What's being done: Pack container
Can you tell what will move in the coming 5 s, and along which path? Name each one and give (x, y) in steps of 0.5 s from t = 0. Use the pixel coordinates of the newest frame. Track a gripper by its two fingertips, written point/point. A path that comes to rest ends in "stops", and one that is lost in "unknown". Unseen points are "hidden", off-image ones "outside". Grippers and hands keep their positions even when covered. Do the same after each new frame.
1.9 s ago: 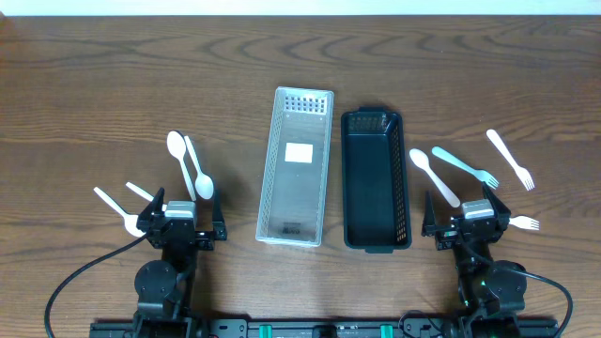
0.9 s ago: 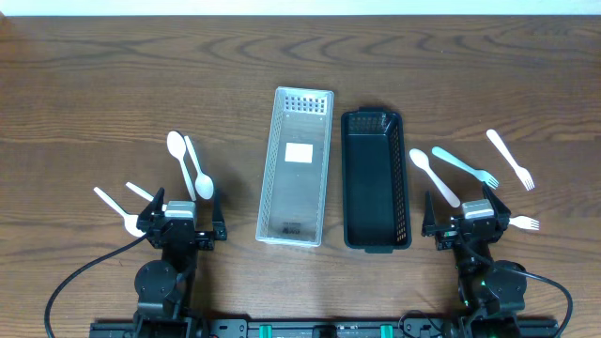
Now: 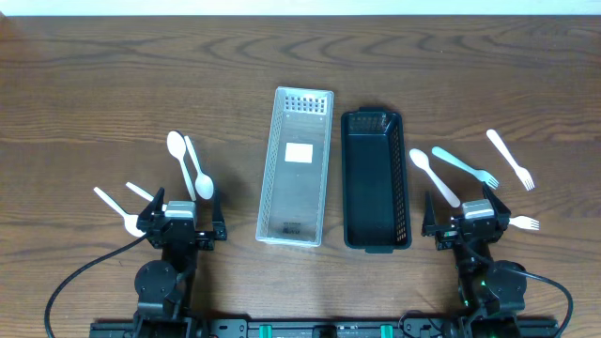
robot's left gripper: (163, 189)/(215, 192) (156, 182)/(209, 182) (162, 150)/(214, 149) (198, 163)/(225, 162) (230, 172)/(232, 172) (257, 173)/(258, 173) (260, 174)/(261, 174) (272, 178)/(273, 178) (227, 158)/(250, 161) (169, 146)/(219, 141) (137, 162)/(186, 139)
robot's right gripper: (428, 192)/(480, 184) (429, 189)/(477, 189) (437, 163)/(489, 168) (436, 170)/(455, 172) (430, 183)/(435, 183) (408, 184)/(412, 184) (400, 186)/(405, 186) (400, 186)/(405, 186) (416, 180)/(444, 182) (428, 150)/(477, 144) (422, 149)/(462, 129)

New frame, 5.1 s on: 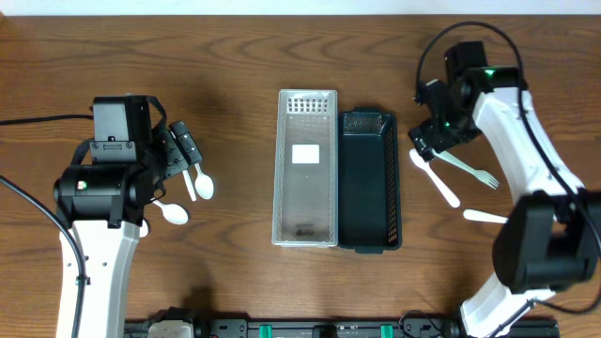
white plastic spoon: (434, 177) (434, 177) (434, 177) (434, 177) (434, 177) (434, 177) (434, 177) (434, 177) (429, 170) (422, 162) (417, 155)
robot's right gripper: (419, 153)/(458, 133) (411, 161)/(447, 143) (408, 158)/(444, 141) (404, 172)/(439, 156) (401, 172)/(432, 159) (402, 171)/(433, 158) (403, 173)/(434, 161) (412, 170)/(430, 163) (416, 165)/(424, 162) stops

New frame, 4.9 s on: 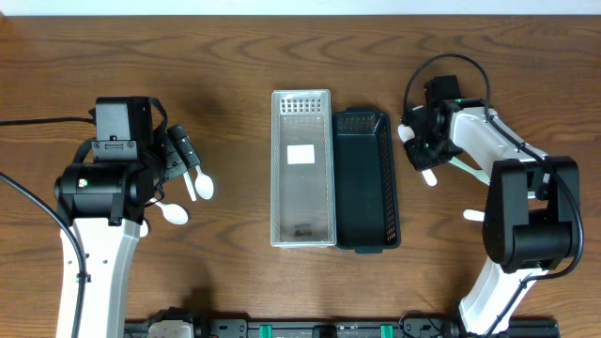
white plastic spoon: (417, 155) (418, 156) (421, 147) (406, 144) (378, 150) (366, 170) (364, 183) stops
robot's right gripper: (417, 163)/(422, 161) (418, 163)/(422, 162) (420, 154)/(424, 153) (433, 100)/(438, 100) (376, 138)/(381, 138) (364, 181)/(369, 181) (351, 182)/(377, 181) (402, 113)/(451, 88) (489, 157)/(529, 135) (473, 187)/(503, 163) (476, 188)/(503, 163)

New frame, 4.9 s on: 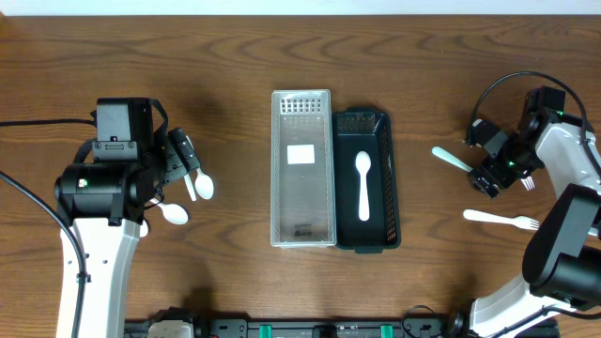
mint green plastic fork: (466, 167) (466, 167) (465, 168) (464, 168) (460, 160) (438, 130) (415, 100) (349, 142) (346, 162) (344, 177) (344, 177)
robot's right gripper: (474, 187)/(503, 161) (473, 197)/(497, 174) (474, 191)/(492, 175) (477, 184)/(484, 178) (476, 180)/(483, 175) (467, 158)/(476, 156) (407, 124)/(418, 122) (351, 164)/(360, 162) (337, 179)/(380, 174) (390, 85)/(443, 78) (536, 131)/(593, 127)

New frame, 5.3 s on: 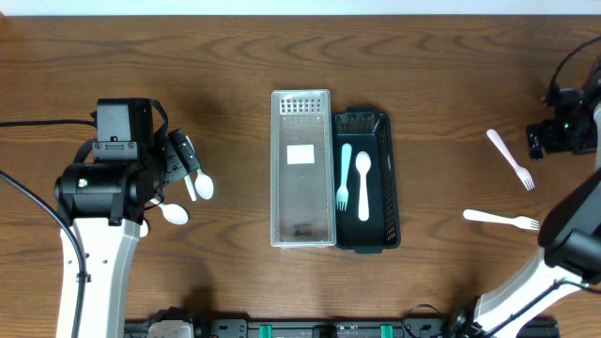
pinkish white plastic fork: (511, 160) (511, 160) (511, 160) (515, 158) (519, 156) (519, 149) (501, 108) (417, 91) (365, 135) hidden hidden
robot's right gripper: (531, 157)/(580, 152) (511, 174)/(550, 171) (505, 175)/(543, 173) (514, 179)/(536, 177) (520, 178)/(530, 177) (520, 177)/(529, 177) (506, 120)/(516, 121) (387, 110)/(397, 111) (359, 184)/(368, 185) (348, 189)/(373, 189) (361, 136)/(387, 137)

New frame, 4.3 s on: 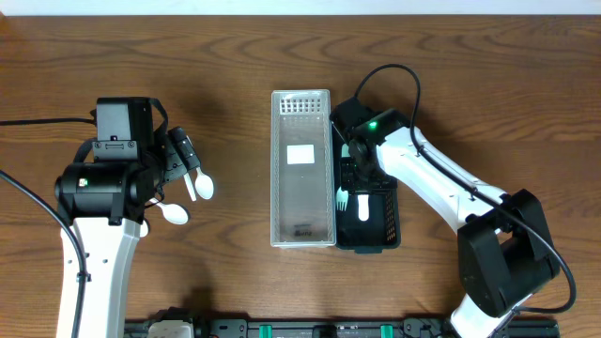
white plastic fork: hidden hidden hidden (501, 220) (501, 220) (501, 220) (501, 220) (501, 219) (500, 219) (491, 221) (432, 185)
robot's right gripper: (354, 190)/(368, 190) (350, 180)/(374, 180) (486, 115)/(509, 141) (532, 154)/(534, 201) (528, 193)/(532, 236) (519, 202)/(525, 242) (520, 200)/(526, 239) (522, 211)/(525, 231) (522, 217)/(523, 226) (506, 214)/(509, 222) (439, 101)/(449, 106)

